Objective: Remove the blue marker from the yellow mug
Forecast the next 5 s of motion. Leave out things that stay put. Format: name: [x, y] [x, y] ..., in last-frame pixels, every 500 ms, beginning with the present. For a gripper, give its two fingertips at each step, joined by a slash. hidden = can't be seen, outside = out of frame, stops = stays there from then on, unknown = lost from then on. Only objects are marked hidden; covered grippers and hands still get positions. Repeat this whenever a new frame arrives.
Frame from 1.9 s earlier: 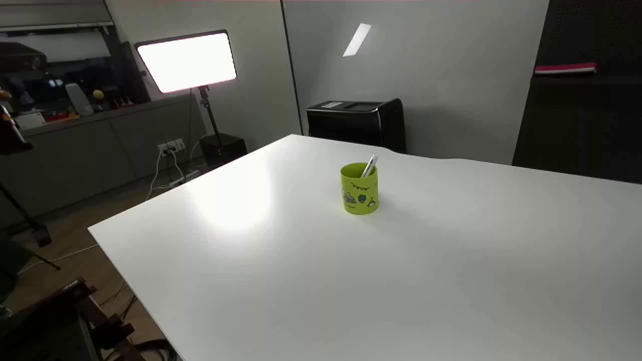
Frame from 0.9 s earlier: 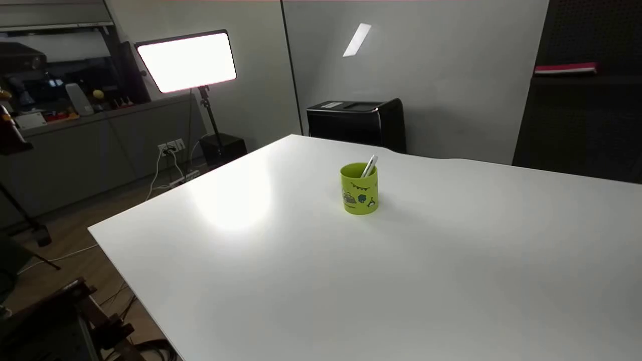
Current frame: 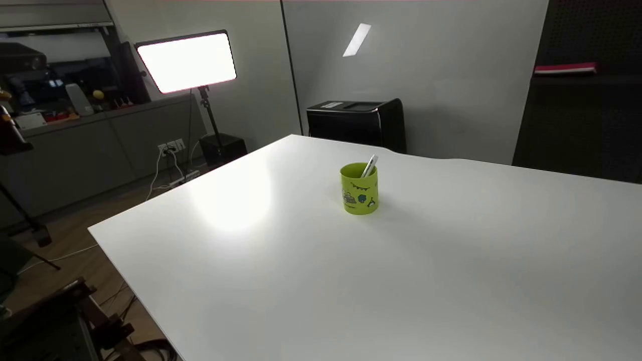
gripper: outside [360, 46]/[312, 58] [369, 63]/[322, 72] [369, 63]/[322, 71] [371, 90]/[326, 95] [376, 129]/[336, 126] [390, 160]/[352, 153] [407, 154]/[369, 148] [396, 159]/[362, 153] stops

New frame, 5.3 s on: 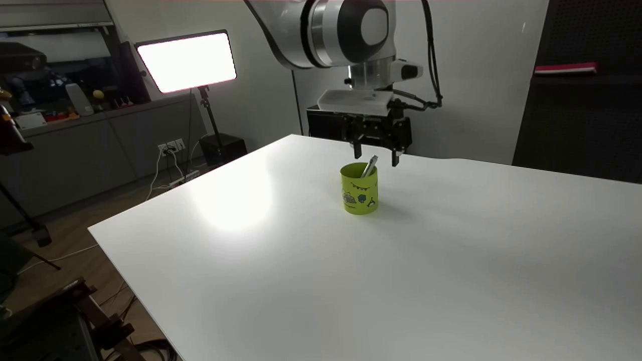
blue-capped white marker: [361, 180] [361, 180] [362, 180] [369, 170] [378, 155] [368, 122] [355, 87] [325, 103] [290, 138] [255, 173] [243, 200]
yellow-green cartoon mug: [359, 189] [359, 189] [359, 189] [366, 187] [376, 186] stops
gripper: [394, 164]/[360, 157] [386, 170]/[365, 165] [378, 172]/[369, 170] [378, 165]/[370, 164] [385, 145]/[378, 145] [388, 126]/[381, 126] [375, 71]/[368, 72] [306, 82]/[299, 82] [271, 125]/[264, 123] [261, 164]/[255, 161] [254, 194]/[248, 191]

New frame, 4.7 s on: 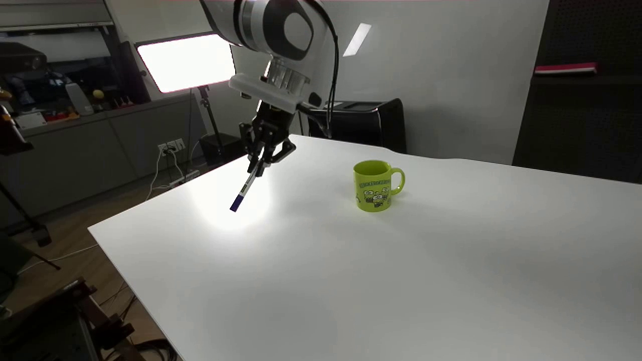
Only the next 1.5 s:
blue-capped white marker: [247, 183] [243, 207] [255, 218] [268, 222]
gripper: [258, 176]/[252, 173] [253, 200]/[247, 197] [265, 210]/[248, 201] [292, 195]/[260, 181]

